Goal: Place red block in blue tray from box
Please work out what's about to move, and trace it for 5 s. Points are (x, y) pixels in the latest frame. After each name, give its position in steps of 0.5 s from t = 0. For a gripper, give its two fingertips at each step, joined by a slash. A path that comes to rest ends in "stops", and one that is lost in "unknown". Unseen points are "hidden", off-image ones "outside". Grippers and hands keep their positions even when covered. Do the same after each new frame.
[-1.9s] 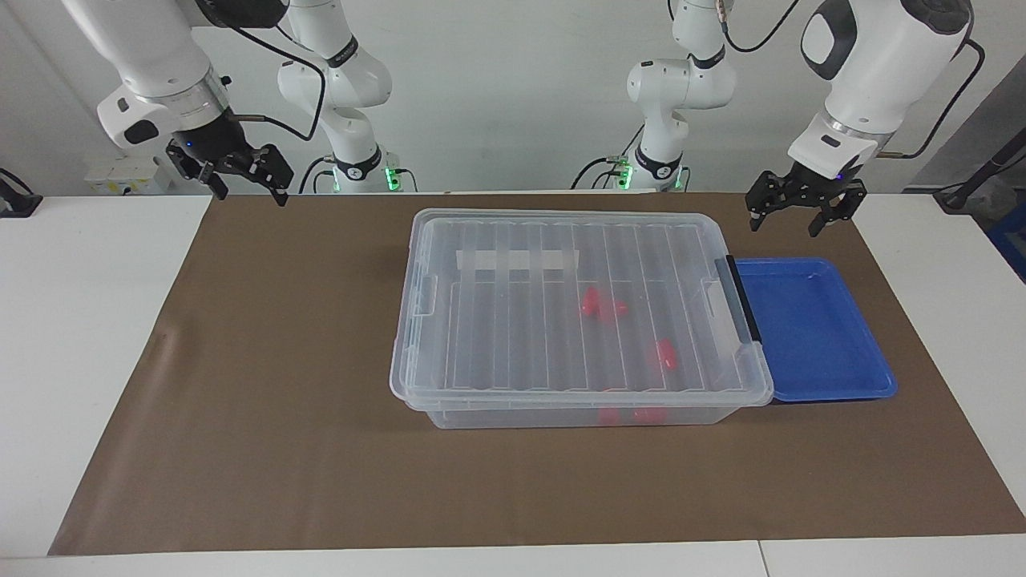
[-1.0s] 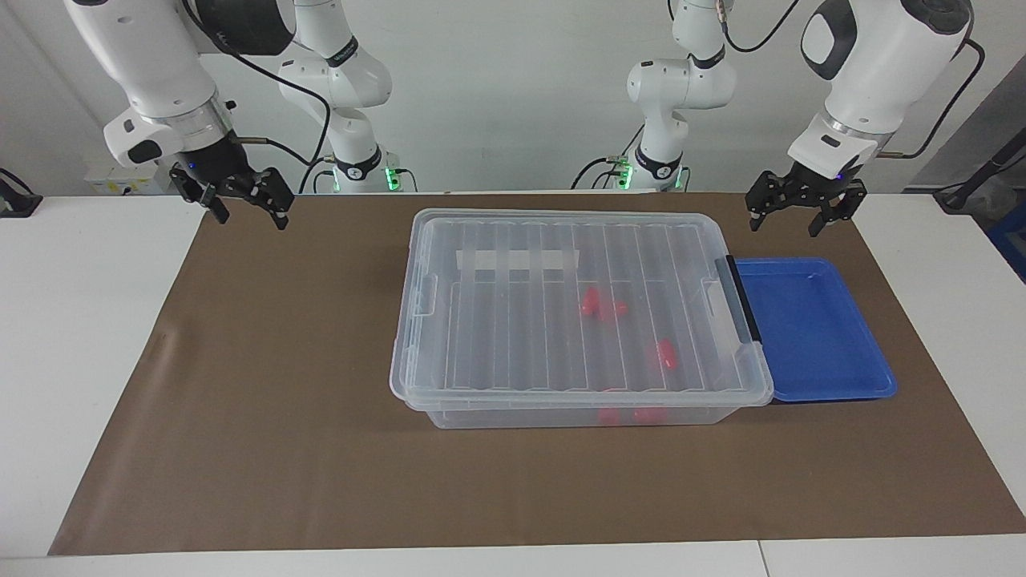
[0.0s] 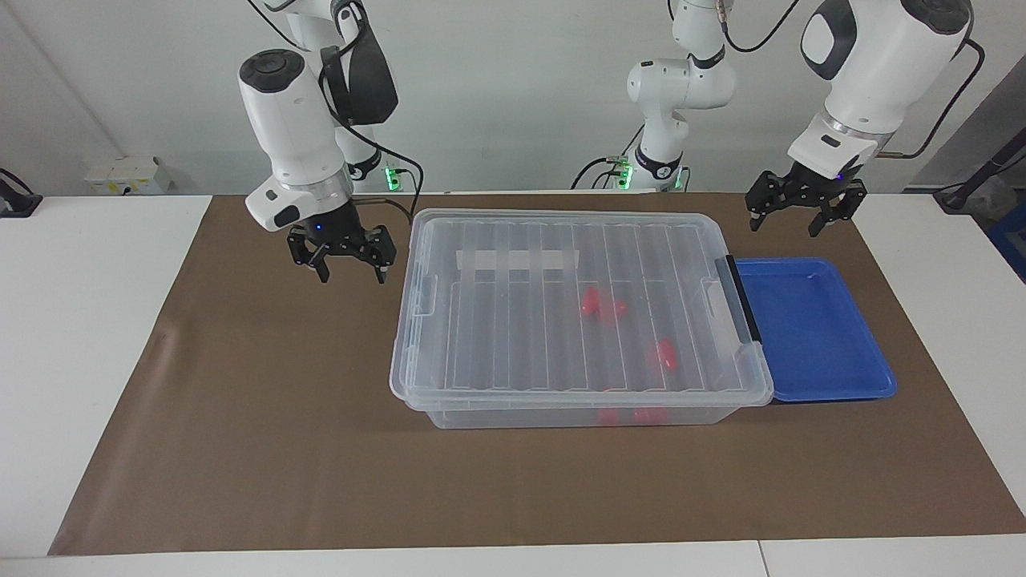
clear plastic box lid: (574, 301) (574, 301) (574, 301) (553, 303) (516, 303) (476, 303) (446, 302) stops
robot's left gripper: (758, 226)/(813, 231) (758, 227)/(813, 231) (766, 218)/(822, 222) (763, 205)/(819, 209) (726, 201)/(780, 202) (675, 262)/(723, 255) (660, 305)/(704, 297) (659, 325)/(699, 315) (649, 342)/(686, 330) (644, 354)/(681, 342) (645, 355)/(683, 345)
robot's right gripper: (328, 279)/(380, 280) (367, 302)/(418, 300) (368, 305)/(418, 303) (344, 303)/(394, 304) (291, 308)/(342, 307) (251, 309)/(302, 307) (226, 307)/(277, 305) (222, 301)/(275, 298) (231, 278)/(285, 275) (236, 233)/(294, 233) (221, 220)/(282, 220)

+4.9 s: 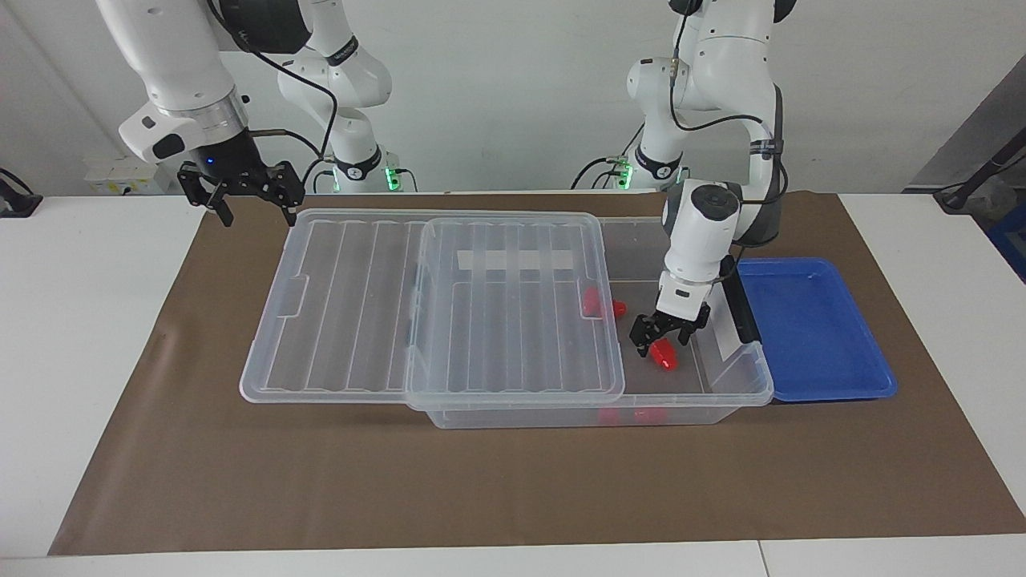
red block: (664, 354) (665, 354) (669, 353) (678, 338) (737, 297) (847, 280) (828, 301) (808, 321) (787, 327) (784, 332) (782, 335)
robot's left gripper: (645, 355)/(683, 345) (652, 357)/(673, 351) (657, 355)/(671, 351) (672, 327)/(688, 322) (716, 276)/(735, 272) (840, 273)/(860, 272) (823, 313)/(842, 314) (790, 317)/(807, 318) (778, 324)/(794, 324) (774, 330)/(790, 330) (774, 335)/(790, 335)
robot's right gripper: (224, 219)/(284, 220) (221, 217)/(282, 217) (223, 212)/(283, 213) (224, 211)/(283, 214) (224, 212)/(283, 216) (224, 212)/(283, 216) (224, 212)/(283, 216) (229, 239)/(265, 242) (241, 290)/(242, 290) (241, 315)/(242, 315) (242, 326)/(242, 326)

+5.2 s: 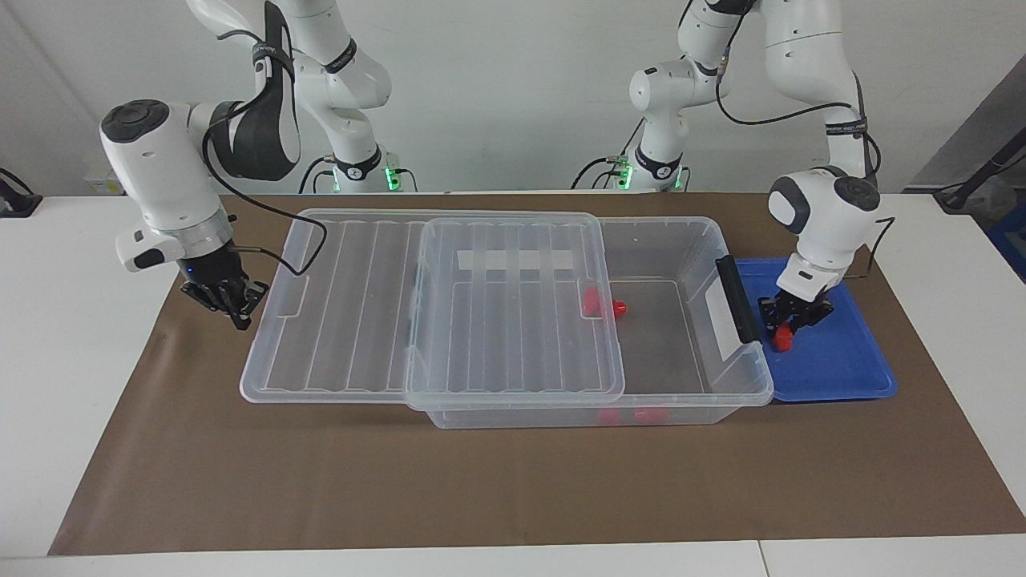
clear plastic box lid: (441, 301) (446, 301) (473, 301) (507, 301) (538, 301) (557, 301) (568, 301) stops
robot's left gripper: (774, 335)/(791, 335) (761, 331)/(803, 333) (782, 307)/(828, 311) (794, 232)/(849, 237) (779, 214)/(835, 219) (712, 215)/(768, 219) (684, 212)/(739, 218) (678, 211)/(733, 217) (684, 213)/(739, 217) (717, 218)/(771, 219) (727, 219)/(780, 219)
robot's right gripper: (244, 326)/(244, 326) (262, 326)/(262, 326) (294, 323)/(294, 323) (332, 316)/(332, 316) (369, 308)/(370, 308) (381, 304)/(382, 304) (394, 301)/(395, 300) (396, 300)/(397, 300) (375, 297)/(376, 296) (283, 282)/(317, 282) (232, 239)/(289, 242)

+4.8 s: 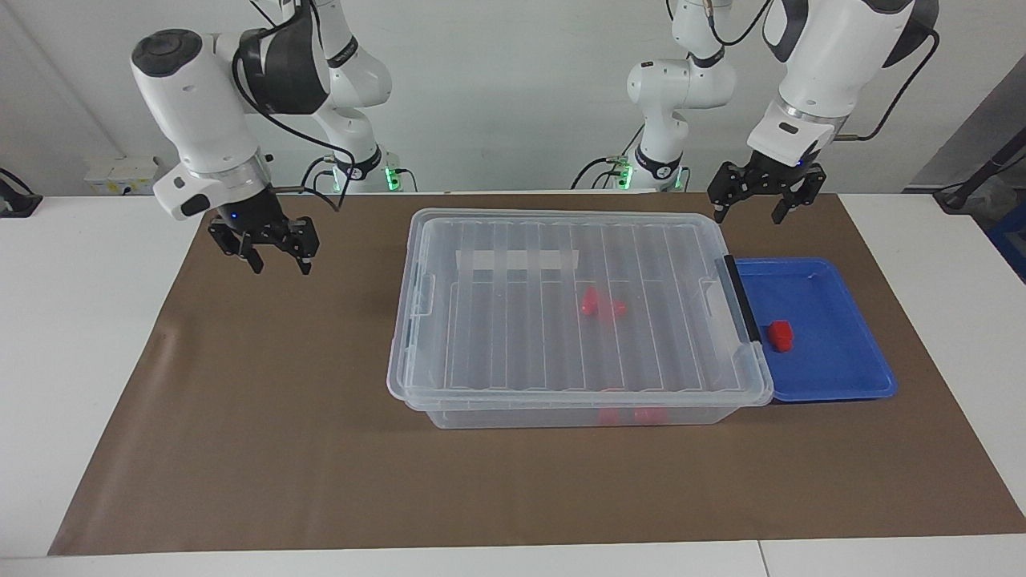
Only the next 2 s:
robot's right gripper: (237, 252)/(292, 255) (227, 217)/(285, 220) (224, 201)/(283, 204) stops

